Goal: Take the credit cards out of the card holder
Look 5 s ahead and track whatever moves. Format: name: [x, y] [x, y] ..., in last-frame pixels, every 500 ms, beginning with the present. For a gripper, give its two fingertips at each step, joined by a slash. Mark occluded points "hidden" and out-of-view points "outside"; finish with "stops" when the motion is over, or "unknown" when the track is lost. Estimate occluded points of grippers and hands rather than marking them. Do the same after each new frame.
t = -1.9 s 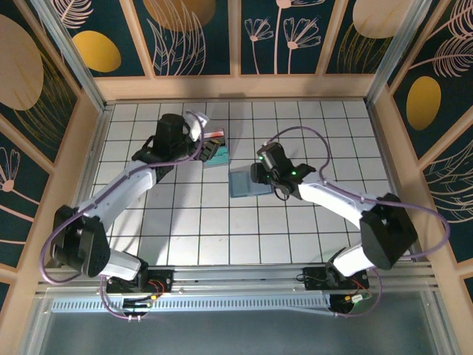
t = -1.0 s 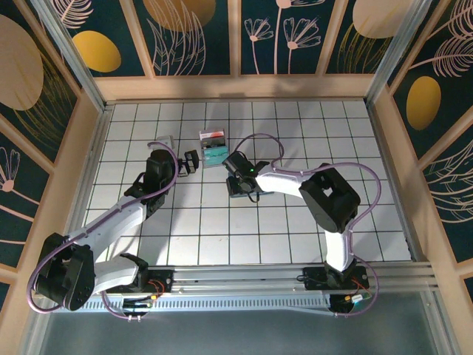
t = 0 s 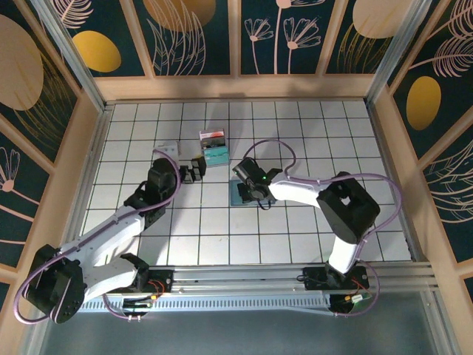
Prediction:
robot's left gripper: [172, 158]/[198, 157] [175, 165]/[201, 164] [177, 166]/[203, 166] [190, 172]/[215, 176] [205, 179]/[229, 188] [211, 177]/[234, 187] [211, 180]/[233, 190] stops
robot's right gripper: [247, 193]/[249, 192] [255, 189]/[261, 187] [267, 188]/[274, 187] [272, 184]/[279, 184] [269, 173]/[275, 174] [253, 182]/[258, 183] [249, 190]/[253, 191] [248, 192]/[253, 193] [246, 191]/[251, 193] stops

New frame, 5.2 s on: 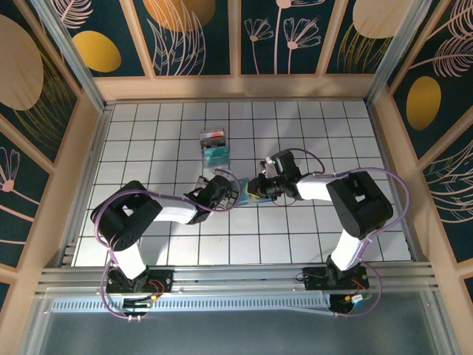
teal credit card: [244, 191] [245, 189] [245, 189] [247, 188] [252, 187] [255, 184] [253, 171] [251, 158] [248, 148] [249, 144] [247, 140]
robot's left gripper: [209, 181]/[231, 191] [209, 181]/[232, 191] [209, 181]/[232, 191] [209, 181]/[232, 191] [209, 181]/[232, 191] [211, 173]/[235, 183] [209, 156]/[235, 162] [213, 149]/[234, 152] [227, 146]/[242, 148] [241, 147]/[246, 149] [245, 144]/[245, 144]
robot's right gripper: [246, 191]/[247, 191] [247, 188]/[248, 189] [248, 187]/[249, 188] [250, 187]/[251, 188] [256, 188]/[256, 188] [261, 184]/[261, 184] [263, 171]/[263, 171] [259, 161]/[259, 161] [255, 150]/[255, 150] stops

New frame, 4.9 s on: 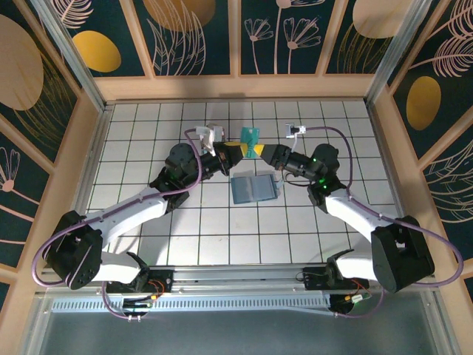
teal credit card: [250, 143] [236, 129] [225, 136] [219, 146] [216, 151] stops
robot's left gripper: [245, 145]/[245, 145] [231, 132]/[231, 132] [220, 138]/[220, 138] [216, 148]/[216, 148] [214, 149]/[214, 149] [211, 154]/[211, 154] [212, 154]/[212, 155] [213, 146]/[214, 153] [209, 131]/[215, 148] [176, 138]/[199, 152] [144, 164]/[172, 164]
robot's right gripper: [255, 147]/[256, 147] [269, 147]/[279, 147] [289, 140]/[312, 144] [295, 140]/[319, 146] [296, 142]/[320, 150] [298, 143]/[322, 152] [296, 144]/[320, 153] [292, 146]/[316, 155] [296, 143]/[320, 153] [309, 143]/[334, 155] [314, 159]/[340, 167]

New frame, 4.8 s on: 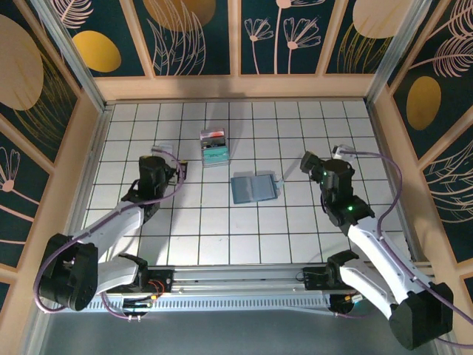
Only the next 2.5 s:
robot's left gripper: [152, 158]/[180, 161] [135, 167]/[163, 164] [125, 162]/[153, 158] stops
robot's right gripper: [312, 154]/[338, 164] [327, 157]/[354, 167] [340, 160]/[366, 170] [338, 163]/[364, 172] [325, 167]/[349, 172] [315, 161]/[339, 160]

